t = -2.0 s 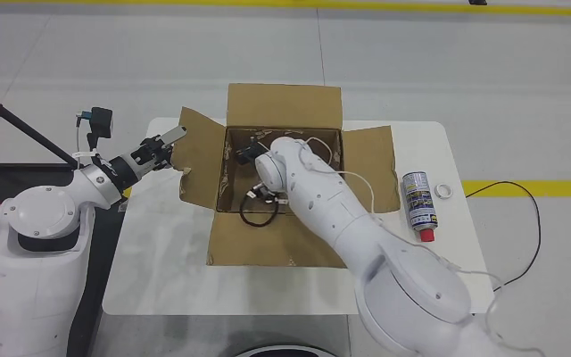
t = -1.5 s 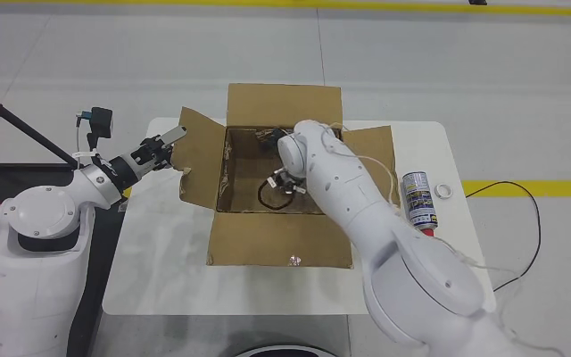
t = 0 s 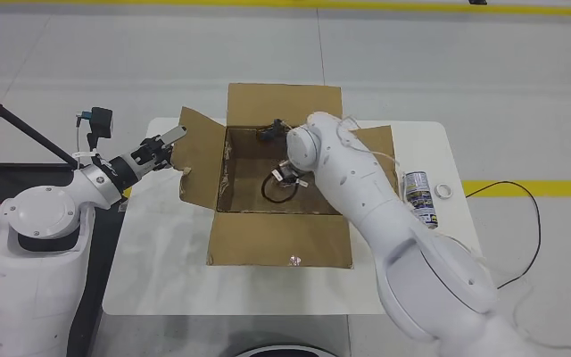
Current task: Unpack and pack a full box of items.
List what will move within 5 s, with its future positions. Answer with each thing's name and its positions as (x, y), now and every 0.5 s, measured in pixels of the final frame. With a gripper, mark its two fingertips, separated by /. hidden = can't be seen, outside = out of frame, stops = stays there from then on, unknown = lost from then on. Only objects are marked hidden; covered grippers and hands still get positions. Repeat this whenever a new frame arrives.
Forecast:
metal flange: (285, 179) (268, 162) (332, 162) (384, 182) (435, 202) (454, 216) (450, 222) stops
robot's right gripper: (279, 178)/(286, 175) (265, 164)/(272, 160) (328, 166)/(336, 161) (455, 163)/(464, 166) (460, 200)/(469, 203) (453, 213)/(461, 216) (446, 217)/(458, 222) (443, 210)/(466, 219) (424, 182)/(482, 188) (419, 180)/(481, 182) (428, 175)/(488, 180)

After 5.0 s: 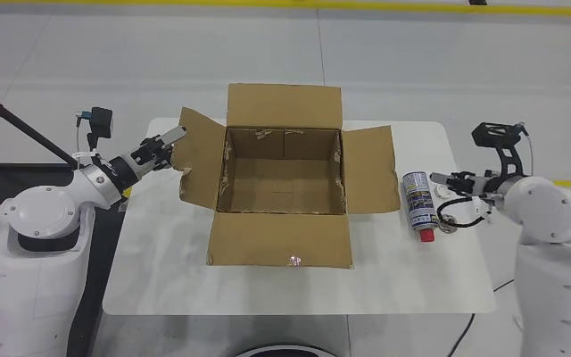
metal flange: (448, 223) (448, 223) (448, 223) (448, 223) (448, 223) (448, 223) (448, 223) (448, 223) (456, 209) (432, 178) (408, 146)
robot's right gripper: (428, 175)/(488, 180) (447, 193)/(504, 201) (449, 206)/(482, 214) (445, 214)/(472, 221) (443, 215)/(466, 221) (442, 219)/(464, 225) (440, 220)/(457, 225) (443, 222)/(454, 225) (454, 206)/(464, 209) (451, 148)/(460, 150) (408, 122)/(413, 121)

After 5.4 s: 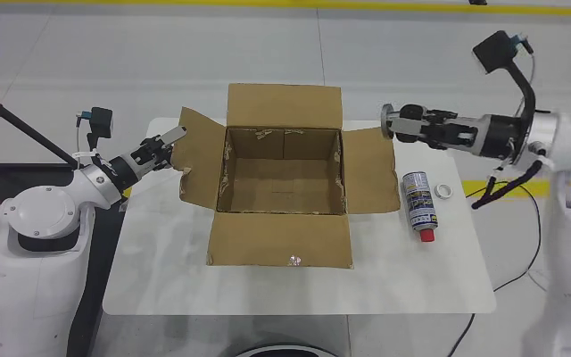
metal flange: (389, 121) (310, 144) (293, 150) (293, 150) (293, 150) (287, 165) (276, 181) (279, 189) stops
robot's right gripper: (388, 122)/(392, 121) (306, 146)/(315, 143) (289, 151)/(298, 148) (289, 151)/(298, 148) (289, 151)/(298, 148) (284, 166)/(293, 163) (273, 183)/(281, 178) (275, 190)/(283, 185) (270, 196)/(288, 184) (258, 188)/(295, 165) (252, 175)/(289, 151)

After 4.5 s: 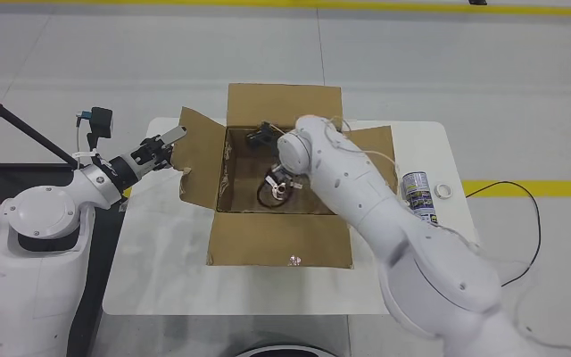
spray can with red cap: (420, 205) hidden hidden (420, 205) (420, 205) (419, 206) (417, 207) (421, 193) (432, 137) (371, 117) (292, 136)
robot's right gripper: (258, 188)/(295, 165) (252, 175)/(289, 151) (311, 180)/(363, 156) (419, 165)/(485, 177) (409, 191)/(461, 196) (402, 201)/(438, 202) (399, 209)/(433, 209) (407, 200)/(432, 202) (432, 143)/(466, 143) (342, 109)/(376, 95) (280, 154)/(301, 133)

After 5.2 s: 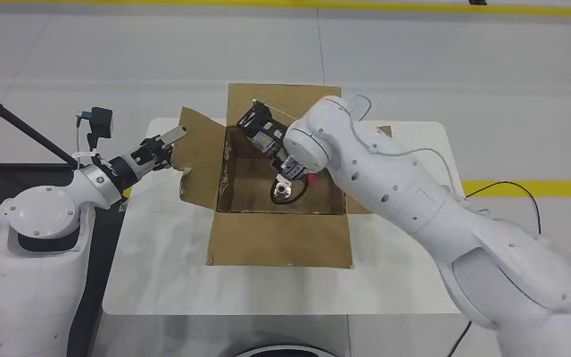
spray can with red cap: (278, 152) (286, 168) hidden hidden (298, 178) stops
robot's right gripper: (272, 165)/(291, 144) (281, 187)/(296, 166) (283, 192)/(299, 172) (278, 194)/(301, 165) (265, 189)/(295, 150) (264, 169)/(295, 130) (363, 157)/(420, 138) (431, 162)/(486, 177) (442, 179)/(480, 193) (443, 188)/(465, 198) (443, 189)/(459, 196)

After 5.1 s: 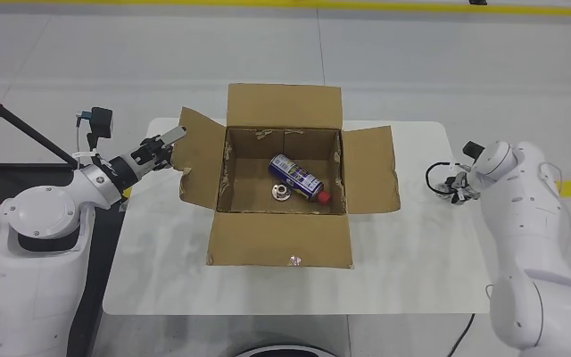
white ring: (443, 191) (443, 191) (449, 164) (430, 120) (319, 121) (269, 165) (259, 186) (262, 189) stops
robot's left gripper: (171, 151)/(183, 128) (171, 151)/(183, 128) (171, 151)/(183, 128) (171, 151)/(183, 128) (171, 151)/(183, 128) (171, 151)/(183, 128) (171, 151)/(183, 128) (170, 150)/(181, 127) (143, 141)/(149, 114) (143, 147)/(152, 123) (169, 155)/(184, 139)
robot's right gripper: (443, 189)/(457, 196) (448, 194)/(448, 194) (454, 166)/(455, 167) (436, 120)/(436, 120) (325, 120)/(326, 120) (275, 161)/(276, 161) (263, 180)/(263, 180) (261, 188)/(266, 184) (254, 185)/(274, 173) (244, 170)/(273, 153) (265, 178)/(313, 151)

